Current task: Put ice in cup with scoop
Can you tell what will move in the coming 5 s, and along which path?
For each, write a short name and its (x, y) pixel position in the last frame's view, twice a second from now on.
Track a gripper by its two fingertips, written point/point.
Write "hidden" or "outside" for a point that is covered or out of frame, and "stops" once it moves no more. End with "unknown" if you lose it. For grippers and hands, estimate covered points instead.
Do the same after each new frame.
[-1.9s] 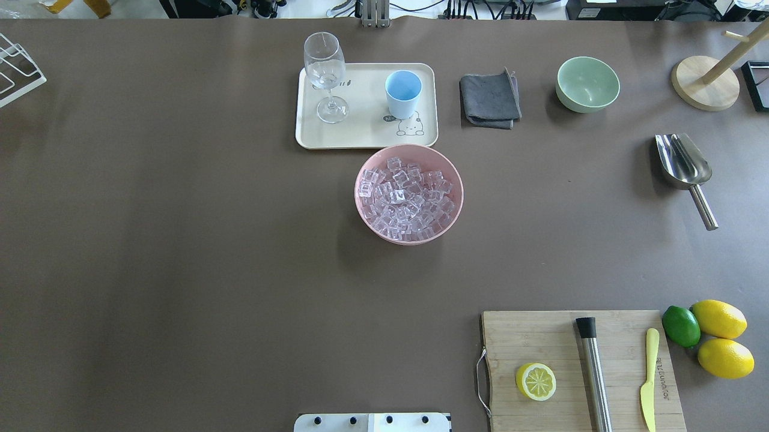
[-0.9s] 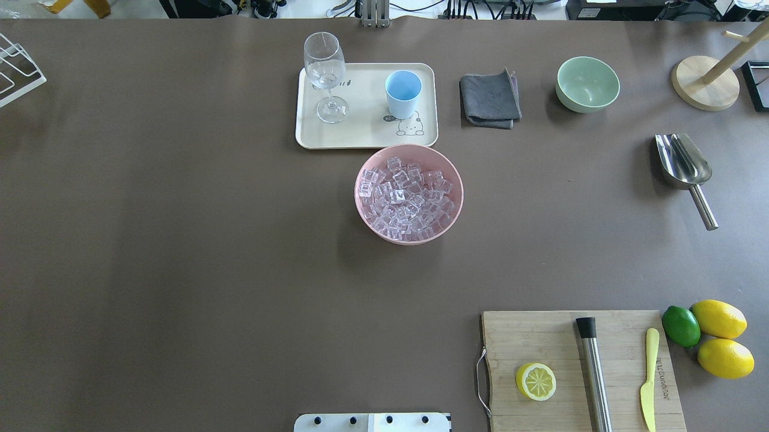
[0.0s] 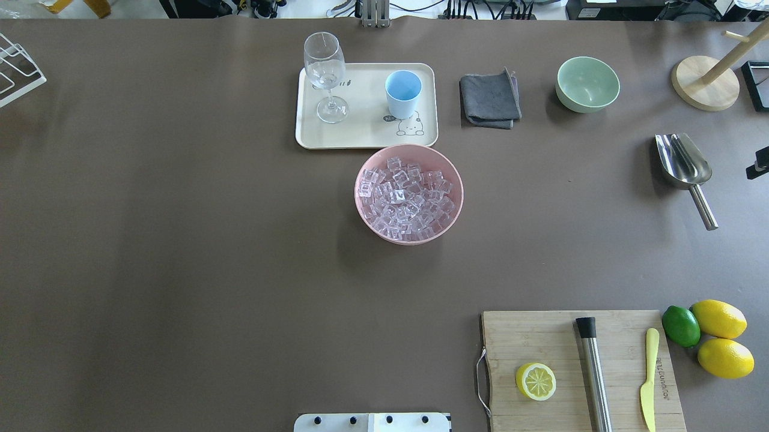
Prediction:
metal ice scoop: (686, 170) (686, 170) (686, 170) (686, 170) (686, 170) (683, 168) (678, 159) (669, 128) (659, 107) (630, 98) (594, 141)
robot's left gripper: outside outside outside outside outside (18, 185)/(50, 201) (132, 199)/(151, 225) (197, 212)/(205, 248) (263, 228)/(265, 271) (305, 206)/(306, 247) (321, 194)/(322, 237)
robot's right gripper: (725, 196)/(768, 199) (714, 211)/(757, 207) (697, 208)/(739, 203) (689, 216)/(730, 211) (685, 215)/(718, 211) (694, 219)/(703, 218) (683, 202)/(692, 200) (685, 177)/(694, 173) (663, 149)/(670, 143) (651, 166)/(655, 156) (663, 168)/(664, 157)

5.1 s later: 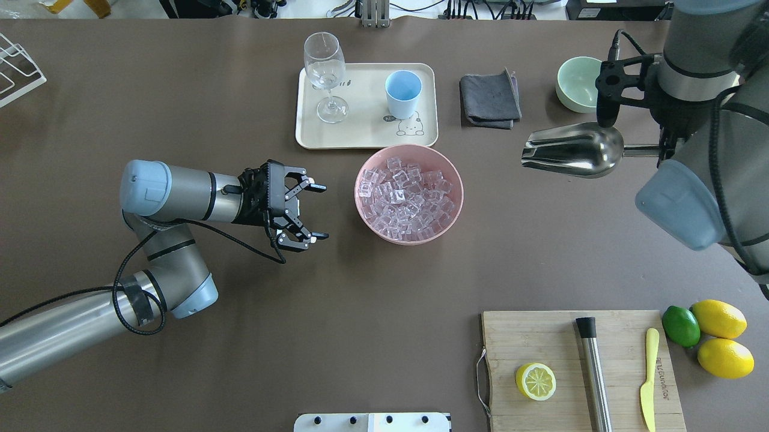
metal ice scoop: (586, 150) (563, 149) (540, 147) (519, 150) (503, 162) (494, 163) (485, 164) (476, 164) (467, 164) (459, 166) (451, 167)
robot's left gripper: (323, 192)/(325, 235) (331, 189)/(336, 229) (343, 184)/(348, 223) (352, 187)/(357, 227) (355, 189)/(361, 229) stops
robot's right gripper: (662, 165)/(661, 153) (626, 140)/(624, 130) (590, 135)/(588, 125) (572, 159)/(570, 149) (564, 170)/(562, 159) (556, 172)/(555, 162) (546, 170)/(545, 160) (538, 168)/(537, 158) (525, 170)/(525, 160) (516, 171)/(516, 161) (507, 170)/(508, 160)

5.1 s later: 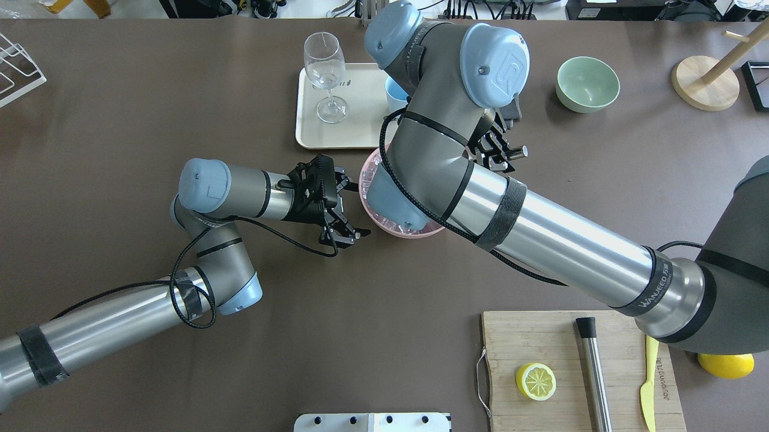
metal ice scoop: (449, 167) (448, 171) (449, 175) (448, 178) (446, 179) (444, 181) (442, 180) (441, 179) (437, 174) (435, 165) (446, 134)
pink bowl of ice: (412, 188) (412, 185) (413, 184) (415, 185) (416, 184) (418, 183) (419, 181) (419, 180) stops
small portion of clear ice cubes: hidden (393, 181) (394, 180) (396, 181) (397, 181) (398, 180) (399, 178) (399, 175) (399, 165) (399, 154) (415, 122)
robot's left gripper: (358, 193)/(363, 233) (354, 189)/(360, 229) (356, 181)/(363, 219) (360, 177)/(367, 215) (362, 176)/(369, 214) stops
robot's right gripper: (507, 171)/(507, 161) (505, 177)/(506, 167) (505, 190)/(506, 180) (497, 192)/(498, 182) (489, 190)/(491, 180) (494, 194)/(496, 184) (491, 194)/(493, 184) (485, 195)/(488, 185) (488, 198)/(491, 188) (486, 195)/(490, 185) (495, 180)/(500, 171)

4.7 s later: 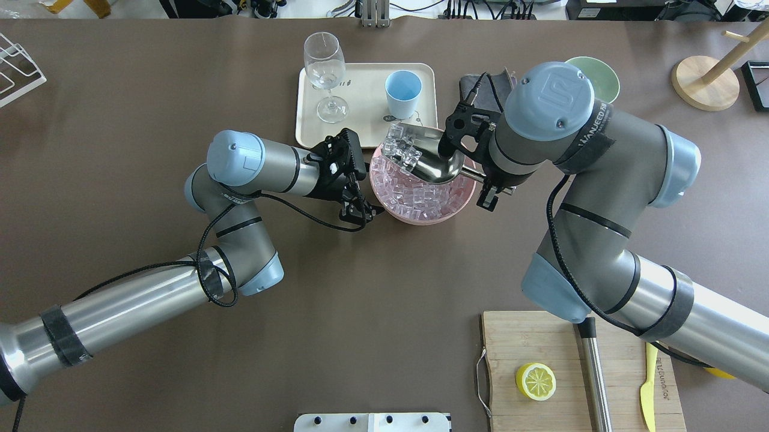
metal ice scoop: (436, 158) (453, 117) (458, 104) (467, 88) (476, 72) (464, 80) (457, 83) (453, 84) (449, 86) (477, 89) (520, 92)
small portion of clear ice cubes: (402, 146) (423, 105) (429, 94) (446, 83) (466, 72) (452, 79) (441, 81) (435, 82) (428, 84) (420, 86) (412, 89)
robot's left gripper: (367, 174)/(376, 212) (358, 177)/(367, 215) (320, 185)/(331, 225) (243, 165)/(262, 202) (151, 189)/(174, 218) (3, 197)/(37, 215) outside outside outside outside outside
robot's right gripper: (485, 193)/(490, 183) (501, 164)/(507, 154) (503, 118)/(511, 110) (505, 119)/(513, 113) (502, 129)/(511, 124) (494, 123)/(503, 118) (490, 118)/(499, 112) (488, 116)/(496, 110) (485, 114)/(494, 108) (485, 113)/(494, 107) (503, 113)/(512, 107)

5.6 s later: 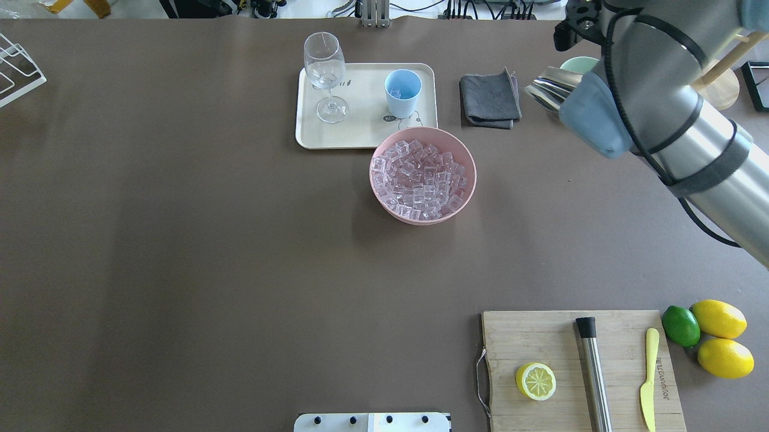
metal ice scoop: (574, 96) (644, 133) (646, 148) (631, 159) (594, 186) (591, 198) (592, 203) (591, 210) stops
robot's right gripper: (618, 143)/(627, 136) (682, 196)/(695, 191) (656, 202)/(668, 201) (625, 213)/(636, 214) (595, 237)/(606, 237) (594, 251)/(605, 252) (590, 253)/(609, 254) (581, 232)/(629, 235) (663, 159)/(716, 166) outside outside

